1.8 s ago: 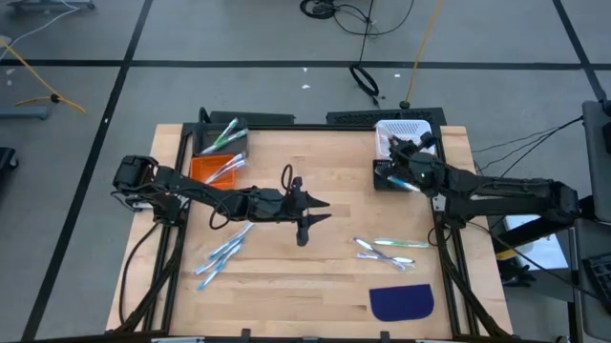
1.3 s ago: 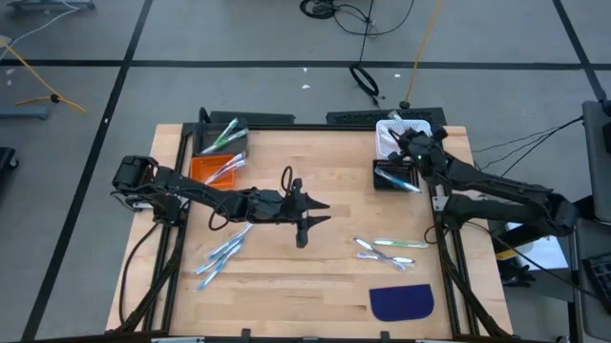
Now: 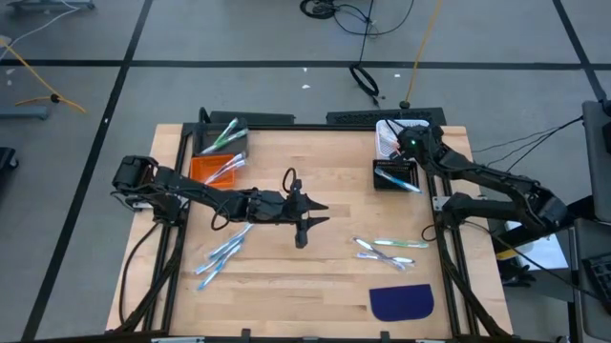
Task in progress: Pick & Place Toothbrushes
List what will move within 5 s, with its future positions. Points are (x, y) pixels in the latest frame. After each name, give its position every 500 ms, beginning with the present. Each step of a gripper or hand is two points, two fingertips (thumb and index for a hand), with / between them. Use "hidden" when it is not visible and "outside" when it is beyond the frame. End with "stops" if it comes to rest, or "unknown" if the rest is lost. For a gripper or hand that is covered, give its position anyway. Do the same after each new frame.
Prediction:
green toothbrush: (401, 243) (401, 243) (401, 243) (401, 243) (401, 243) (401, 243) (397, 242) (379, 235) (365, 216) (354, 205) (348, 200)
robot's left gripper: (328, 208)/(329, 217) (328, 208)/(329, 217) (328, 208)/(329, 217) (328, 208)/(329, 217) (328, 207)/(329, 217) (328, 207)/(329, 216) (328, 207)/(329, 216) (328, 206)/(330, 216) (330, 204)/(332, 214) (333, 201)/(335, 210) (338, 193)/(340, 203)
robot's right gripper: (403, 137)/(411, 131) (379, 160)/(385, 152) (374, 204)/(376, 196) (382, 239)/(382, 230) (387, 245)/(387, 237) (389, 246)/(390, 240) (389, 244)/(389, 243) (367, 233)/(368, 232) (350, 213)/(351, 211) (349, 198)/(349, 197) (344, 193)/(345, 192)

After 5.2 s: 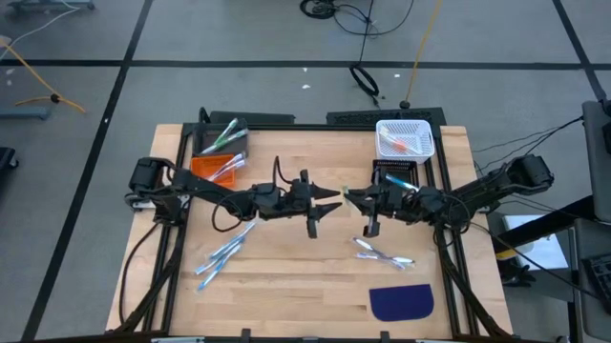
green toothbrush: (347, 199) (346, 198) (347, 197) (336, 192) (290, 169) (248, 142) (234, 133) (223, 135) (221, 139) stops
robot's left gripper: (340, 193)/(342, 203) (350, 195)/(352, 204) (352, 200)/(352, 201) (348, 197)/(348, 198) (300, 165)/(300, 166) (260, 141)/(261, 142) (236, 136)/(236, 136) (223, 131)/(223, 131) (217, 133)/(217, 133) (220, 139)/(220, 139) (218, 140)/(219, 141)

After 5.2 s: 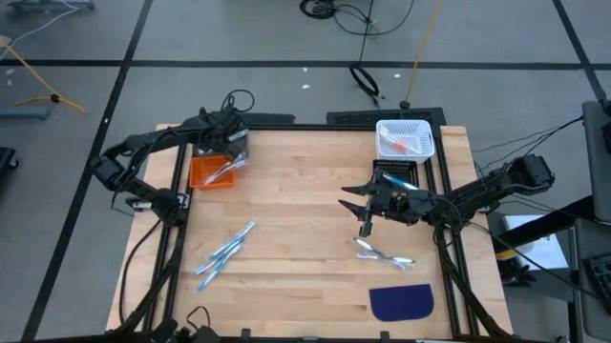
blue toothbrush: (219, 257) (219, 257) (219, 257) (219, 257) (219, 257) (219, 257) (219, 257) (219, 257) (220, 258) (222, 259) (238, 247)
robot's left gripper: (216, 140)/(220, 143) (214, 139)/(221, 145) (219, 146)/(226, 151) (229, 180)/(236, 187) (232, 217)/(238, 224) (231, 235)/(237, 242) (235, 236)/(241, 244) (238, 238)/(241, 243) (236, 239)/(239, 243) (239, 243)/(239, 243) (253, 229)/(253, 229)

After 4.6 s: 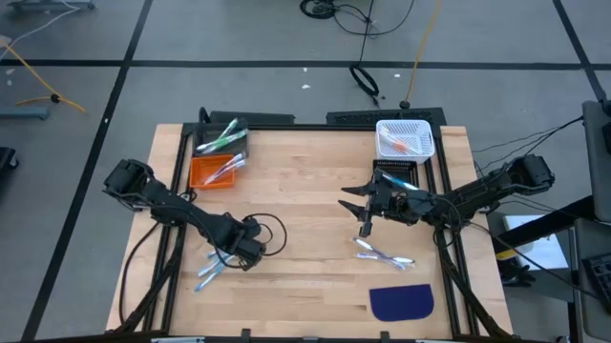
blue toothbrush: (222, 259) (242, 244) (277, 219) (307, 203) (318, 212) (324, 221) stops
robot's left gripper: (241, 242)/(241, 242) (258, 226)/(258, 226) (292, 207)/(292, 207) (322, 195)/(322, 195) (321, 197)/(321, 197) (319, 197)/(319, 198) (316, 197)/(317, 198) (308, 211)/(308, 212) (310, 202)/(308, 212) stops
robot's right gripper: (338, 200)/(341, 190) (338, 201)/(341, 191) (337, 211)/(338, 200) (332, 211)/(333, 201) (326, 210)/(327, 200) (326, 219)/(327, 211) (326, 227)/(328, 220) stops

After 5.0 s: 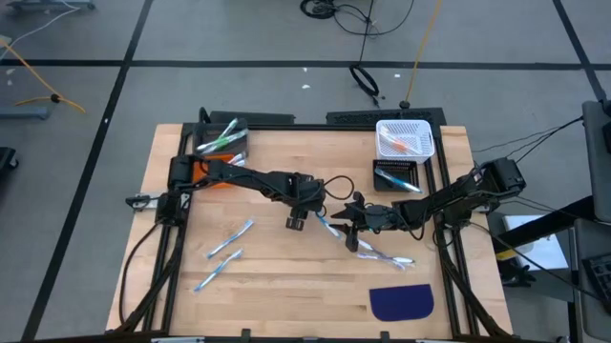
blue toothbrush: (325, 222) (324, 218) (323, 215) (322, 212) (323, 213) (324, 214) (325, 215) (332, 206) (362, 191) (386, 183) (397, 179)
human hand: outside outside outside outside outside outside outside outside (21, 118)/(22, 129) (34, 126)/(27, 138) (105, 41)/(101, 55)
robot's left gripper: (308, 201)/(306, 210) (304, 205)/(304, 206) (300, 213)/(300, 213) (298, 209)/(298, 209) (299, 212)/(299, 212) (301, 211)/(301, 211) (302, 210)/(302, 210) (298, 198)/(297, 205) stops
robot's right gripper: (329, 225)/(330, 218) (329, 225)/(331, 218) (329, 223)/(331, 216) (329, 223)/(331, 216) (329, 221)/(330, 213) (329, 221)/(331, 214) (331, 218)/(332, 216) (338, 214)/(338, 212) (376, 197)/(377, 196) (402, 193)/(403, 191) (413, 190)/(415, 189)

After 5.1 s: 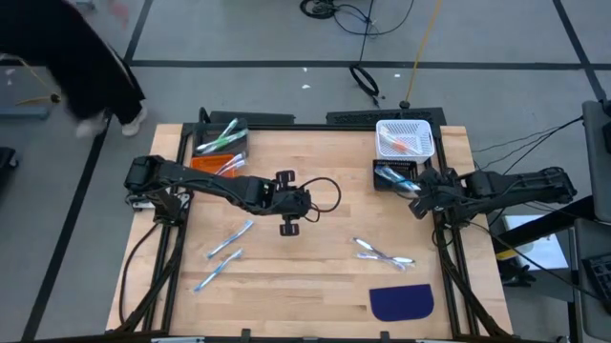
blue toothbrush: (398, 179) (398, 179) (394, 215) (393, 216) (393, 216) (394, 219) (394, 219) (394, 218) (394, 207) (394, 178) (395, 178)
robot's right gripper: (417, 190)/(418, 189) (414, 190)/(418, 186) (410, 194)/(414, 189) (400, 219)/(403, 214) (393, 213)/(395, 208) (392, 220)/(393, 215) (393, 226)/(394, 221) (393, 224)/(393, 223) (391, 207)/(391, 207) (401, 181)/(401, 181) (403, 172)/(403, 172)

